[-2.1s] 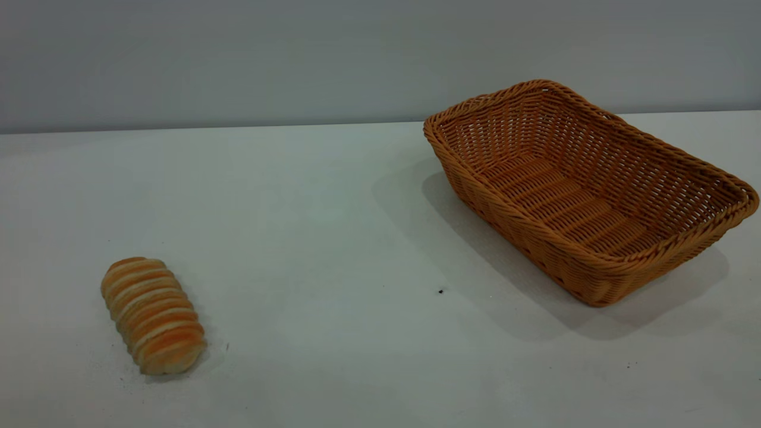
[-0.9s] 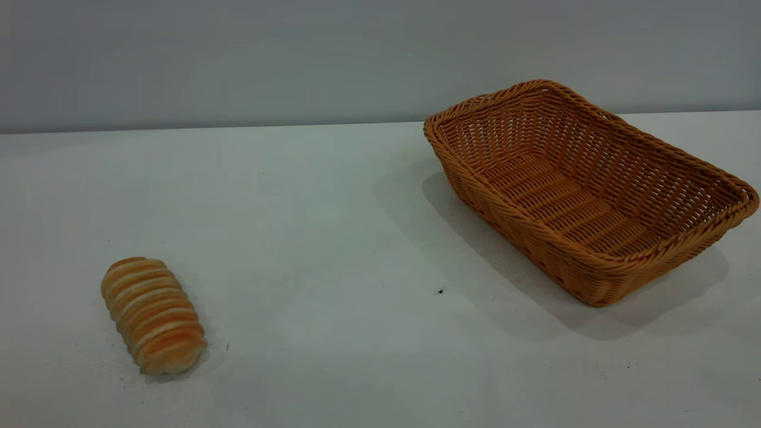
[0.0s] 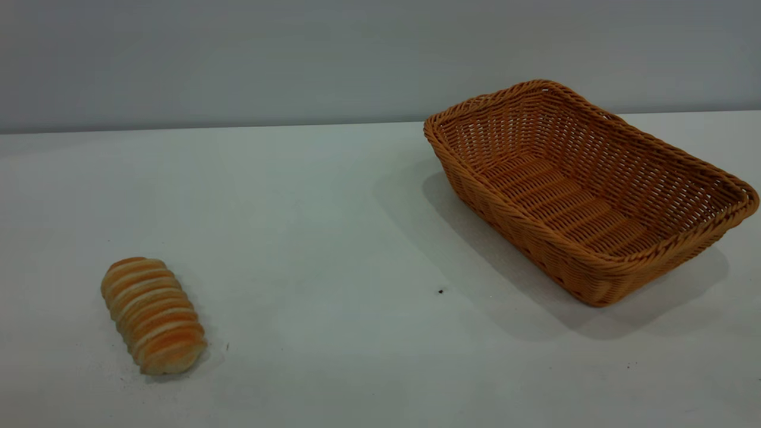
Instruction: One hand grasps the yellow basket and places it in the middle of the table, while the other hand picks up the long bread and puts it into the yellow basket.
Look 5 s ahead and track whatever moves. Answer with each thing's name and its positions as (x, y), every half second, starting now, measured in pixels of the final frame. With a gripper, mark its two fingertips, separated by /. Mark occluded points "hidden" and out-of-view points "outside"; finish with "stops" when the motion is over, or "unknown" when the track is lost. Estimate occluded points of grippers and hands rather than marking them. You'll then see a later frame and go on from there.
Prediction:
yellow-brown wicker basket: (586, 190) (586, 190) (586, 190) (586, 190) (585, 191) (579, 193) (534, 200) (469, 210) (404, 220) (381, 233) (385, 246)
robot's right gripper: outside outside outside (701, 152)/outside (658, 214)/(720, 237) (644, 246)/(697, 267) (653, 246)/(664, 250) (604, 200)/(614, 203) (534, 207)/(543, 209) (519, 235)/(534, 238) (510, 226)/(568, 230)

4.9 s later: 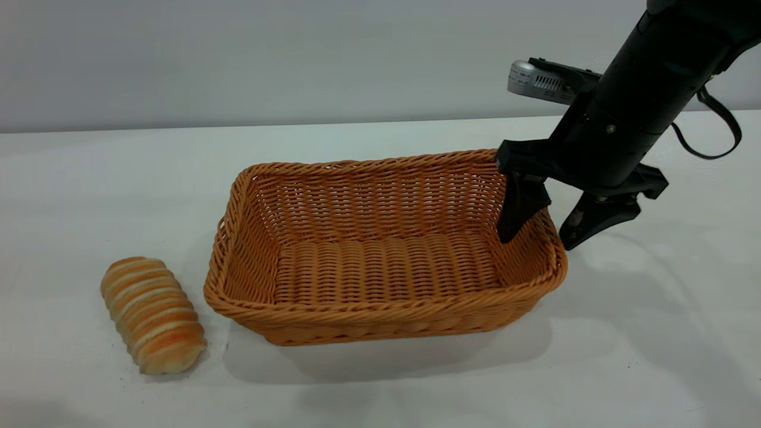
long ridged bread: (153, 315) (153, 315) (153, 315) (154, 315) (156, 314) (157, 292) (148, 203) (225, 146) (312, 176) (349, 211) (359, 229)
robot's left gripper: outside outside (18, 242)/(85, 229) (74, 293)/(134, 276) (109, 330)/(162, 312) (143, 324)/(154, 321) (138, 229)/(147, 226) (191, 144)/(200, 141) (304, 189)/(313, 186) (334, 208)/(345, 206) (316, 178)/(369, 178)
robot's right gripper: (506, 230)/(564, 237) (530, 129)/(579, 127) (523, 60)/(575, 59) (500, 67)/(551, 66) (500, 68)/(550, 65) (497, 67)/(547, 64) (492, 65)/(541, 62) (489, 63)/(538, 61) (488, 62)/(537, 60) (489, 63)/(537, 60) (492, 58)/(539, 53)

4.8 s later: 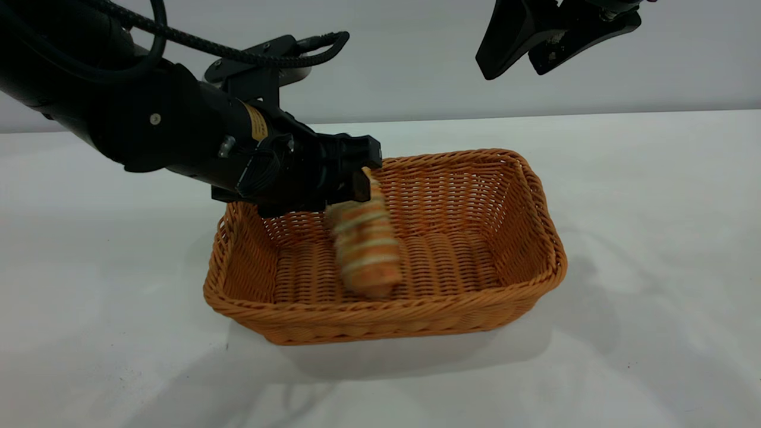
robot's left gripper: (324, 200)/(369, 191) (263, 113)/(312, 124) (17, 9)/(83, 35) outside outside outside outside outside outside outside outside
robot's right gripper: (489, 64)/(537, 61) outside outside outside outside outside outside outside outside outside outside

